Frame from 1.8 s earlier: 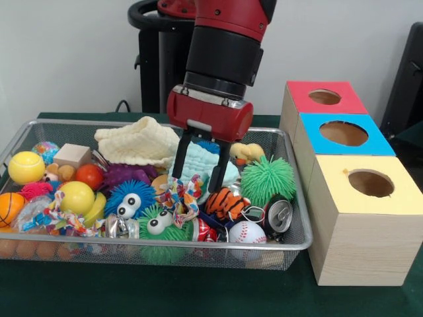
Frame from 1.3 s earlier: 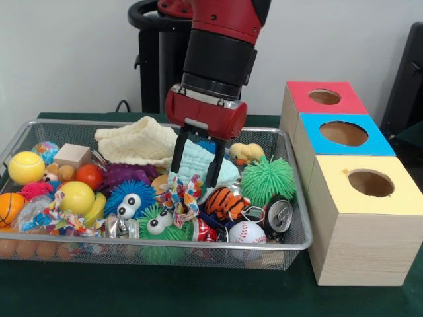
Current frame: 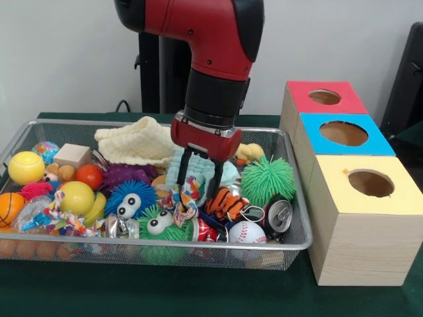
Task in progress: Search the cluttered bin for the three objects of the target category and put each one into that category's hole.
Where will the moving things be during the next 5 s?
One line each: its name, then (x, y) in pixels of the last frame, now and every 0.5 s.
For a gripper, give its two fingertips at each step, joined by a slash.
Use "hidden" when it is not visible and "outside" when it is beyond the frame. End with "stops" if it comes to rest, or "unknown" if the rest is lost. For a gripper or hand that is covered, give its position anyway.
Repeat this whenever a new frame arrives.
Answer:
crumpled multicolored paper: (182, 201) (183, 201) (184, 201) (186, 196) (178, 176) (171, 174) (169, 223) (167, 219) stops
light blue cloth: (200, 174) (200, 176) (200, 176) (202, 174) (197, 169) (188, 176) (189, 200) stops
gripper: (203, 195)/(181, 186) (203, 201)/(183, 193) (193, 197)/(193, 197) (200, 194)/(200, 194) (192, 169)/(192, 169) (194, 160)/(194, 160) (212, 162)/(184, 150) (215, 165)/(187, 154) (219, 182)/(190, 173) (189, 199)/(160, 190) (183, 203)/(154, 195)

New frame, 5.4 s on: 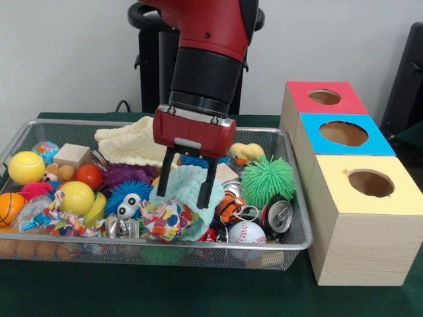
light blue cloth: (189, 199) (189, 199) (189, 199) (189, 199) (189, 199) (189, 199) (189, 199) (190, 200) (192, 202) (199, 202) (205, 201)
gripper: (196, 206)/(166, 198) (225, 217)/(193, 213) (221, 223)/(190, 220) (177, 207)/(147, 199) (170, 191)/(139, 181) (182, 195)/(152, 186) (178, 201)/(152, 193) (185, 204)/(160, 196) (198, 208)/(174, 201) (230, 214)/(203, 209) (230, 216)/(201, 211)

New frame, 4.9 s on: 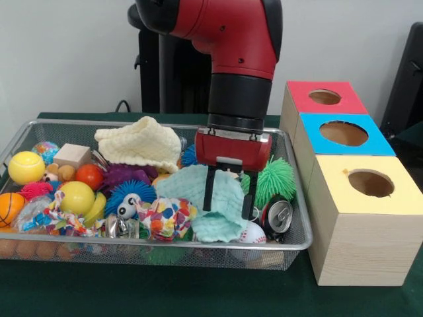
crumpled multicolored paper: (166, 218) (163, 218) (163, 218) (163, 218) (163, 218) (163, 218) (160, 217) (153, 216) (149, 216) stops
gripper: (237, 216)/(208, 211) (221, 214)/(191, 208) (213, 210)/(182, 204) (199, 208)/(167, 202) (177, 209)/(146, 202) (169, 218)/(139, 211) (159, 221)/(130, 214) (135, 222)/(129, 220) (135, 226)/(135, 226) (153, 228)/(137, 225) (160, 228)/(131, 222)

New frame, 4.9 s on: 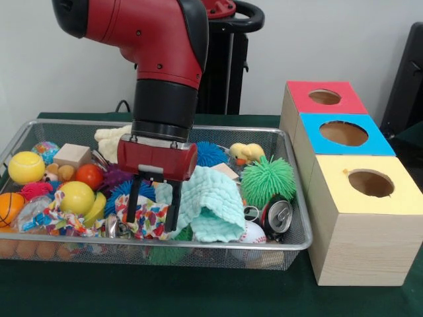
crumpled multicolored paper: (147, 217) (147, 217) (146, 219) (144, 219) (145, 214) (153, 214) (171, 213) (160, 190) (153, 170) (176, 153) (231, 128)
light blue cloth: (202, 202) (202, 202) (202, 202) (202, 203) (203, 201) (206, 201) (215, 203) (208, 203) (202, 203) stops
gripper: (160, 229)/(132, 223) (160, 227)/(132, 222) (165, 223)/(138, 218) (156, 217)/(133, 210) (152, 213)/(145, 211) (155, 214)/(155, 214) (171, 209)/(171, 209) (159, 184)/(159, 184) (154, 171)/(154, 171) (172, 151)/(172, 151) (236, 122)/(236, 122)

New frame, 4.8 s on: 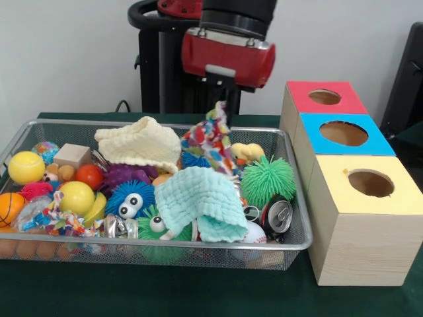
crumpled multicolored paper: (210, 141) (262, 109) (299, 100) (326, 101) (335, 110) (336, 122) (345, 137) (358, 144) (374, 149) (386, 159) (385, 177)
gripper: (211, 136)/(211, 136) (261, 104)/(261, 104) (302, 93)/(302, 93) (330, 97)/(330, 97) (331, 104)/(331, 104) (334, 117)/(334, 117) (342, 134)/(342, 134) (352, 139)/(352, 139) (371, 143)/(371, 143) (384, 154)/(384, 154) (382, 177)/(382, 177)

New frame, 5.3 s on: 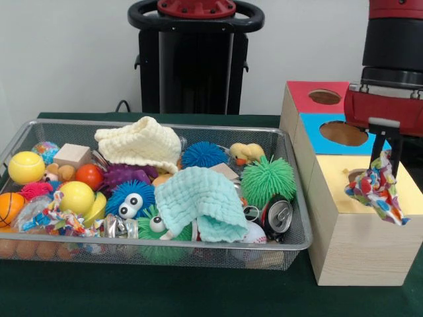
crumpled multicolored paper: (375, 187) (363, 191) (365, 190) (374, 187) (373, 183) (366, 179) (364, 179) (362, 179) (366, 180) (371, 185) (371, 194)
gripper: (372, 184)/(372, 184) (360, 186)/(360, 186) (362, 185)/(362, 185) (371, 183)/(371, 183) (371, 178)/(371, 178) (363, 174)/(363, 174) (361, 174)/(361, 174) (360, 175)/(360, 175) (363, 174)/(363, 174) (371, 184)/(371, 184) (363, 206)/(363, 206)

